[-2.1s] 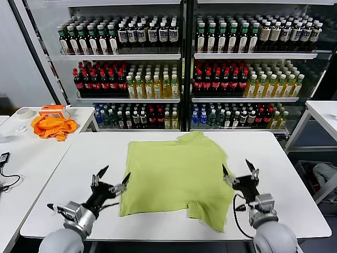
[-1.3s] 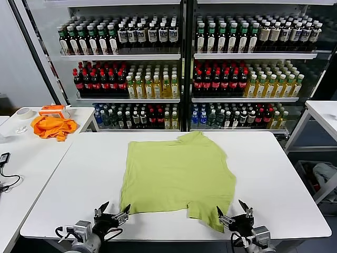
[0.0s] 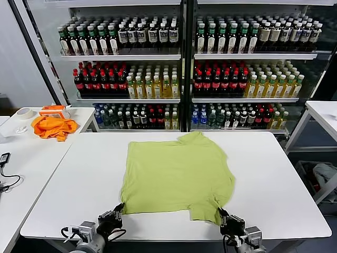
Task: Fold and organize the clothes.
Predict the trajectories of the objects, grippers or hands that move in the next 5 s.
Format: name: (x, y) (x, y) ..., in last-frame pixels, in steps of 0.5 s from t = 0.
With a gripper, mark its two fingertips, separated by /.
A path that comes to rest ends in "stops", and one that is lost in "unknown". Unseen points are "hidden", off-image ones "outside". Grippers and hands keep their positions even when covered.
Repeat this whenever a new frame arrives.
green T-shirt: (179, 178) (179, 180) (177, 187) (177, 181) (175, 175) stops
robot's left gripper: (122, 206)/(123, 206) (119, 207)/(120, 208) (113, 216)/(114, 216) (114, 198)/(115, 199) (115, 189)/(116, 189) (118, 181)/(119, 181) (118, 177)/(121, 177) (105, 175)/(119, 178) (108, 186)/(127, 189) (114, 192)/(126, 193) (122, 197)/(124, 197)
robot's right gripper: (222, 207)/(220, 208) (226, 210)/(225, 210) (226, 210)/(224, 210) (220, 190)/(218, 191) (217, 185)/(216, 186) (218, 186)/(217, 186) (220, 185)/(217, 185) (233, 182)/(218, 186) (236, 185)/(216, 189) (228, 190)/(218, 192) (223, 193)/(221, 193)

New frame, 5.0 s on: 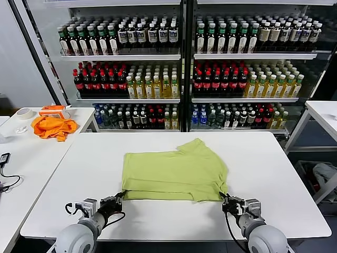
green T-shirt: (176, 173) (172, 183) (171, 194) (172, 198) (173, 199) (173, 199) (173, 199) (173, 199) (173, 199) (172, 198) (172, 200)
robot's left gripper: (122, 197)/(124, 197) (115, 207)/(116, 207) (106, 216)/(107, 216) (96, 210)/(104, 212) (85, 184)/(105, 189) (93, 175)/(112, 178) (104, 174)/(121, 176) (106, 173)/(123, 175) (114, 175)/(121, 176) (116, 171)/(117, 171) (116, 174)/(117, 174)
robot's right gripper: (223, 193)/(221, 193) (222, 201)/(221, 201) (225, 213)/(223, 213) (231, 204)/(220, 208) (232, 166)/(212, 171) (208, 147)/(191, 152) (205, 150)/(188, 153) (202, 155)/(188, 158) (196, 158)/(191, 159) (196, 158)/(195, 158) (205, 160)/(204, 161)

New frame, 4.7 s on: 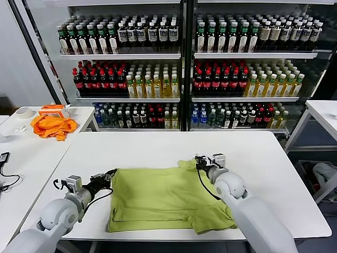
green T-shirt: (172, 197) (173, 203) (173, 207) (173, 208) (173, 209) (173, 209) (173, 209) (173, 208) (166, 207) (127, 203) (110, 201)
robot's left gripper: (115, 170)/(116, 170) (117, 180)/(118, 181) (113, 192)/(114, 192) (110, 196)/(114, 197) (105, 193)/(121, 196) (103, 201)/(124, 201) (105, 204)/(123, 203) (117, 208)/(123, 207) (113, 201)/(114, 201) (68, 189)/(70, 189) (52, 174)/(54, 174)
robot's right gripper: (199, 157)/(198, 157) (208, 167)/(207, 167) (212, 181)/(211, 182) (217, 189)/(211, 191) (228, 192)/(210, 196) (232, 196)/(211, 201) (234, 199)/(213, 203) (236, 197)/(215, 201) (237, 195)/(216, 199) (233, 192)/(212, 197) (229, 190)/(209, 195)

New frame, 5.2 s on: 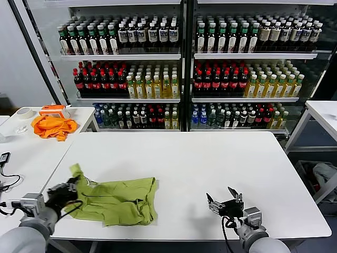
green T-shirt: (113, 200) (121, 201) (123, 201) (123, 202) (123, 202) (123, 202) (120, 201) (97, 197) (63, 190) (111, 201) (130, 201)
robot's left gripper: (74, 176)/(75, 176) (112, 181)/(114, 181) (134, 179)/(138, 179) (123, 174)/(138, 174) (89, 187)/(109, 187) (86, 194)/(105, 194) (96, 196)/(103, 196) (89, 189)/(90, 189) (54, 167)/(56, 167) (122, 184)/(123, 184) (147, 180)/(150, 180)
robot's right gripper: (228, 188)/(208, 194) (230, 187)/(209, 193) (241, 177)/(219, 181) (244, 172)/(222, 176) (242, 170)/(221, 174) (241, 172)/(220, 176) (241, 174)/(220, 177) (241, 172)/(220, 176) stops

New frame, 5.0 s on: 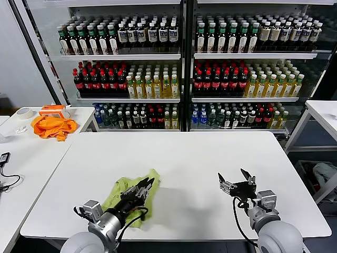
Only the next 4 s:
green T-shirt: (130, 201) (136, 203) (141, 204) (143, 202) (148, 197) (168, 183) (176, 178) stops
robot's left gripper: (147, 180)/(150, 180) (128, 168)/(143, 169) (89, 163)/(110, 164) (78, 167)/(100, 168) (75, 169)/(98, 170) (78, 169)/(101, 171) (84, 169)/(106, 172) (85, 163)/(107, 167) (85, 156)/(107, 162)
robot's right gripper: (242, 170)/(220, 174) (225, 175)/(205, 179) (192, 194)/(174, 200) (174, 198)/(167, 201) (173, 184)/(172, 184) (193, 167)/(192, 168) (205, 159)/(201, 160) (232, 149)/(215, 152) (250, 143)/(229, 147)

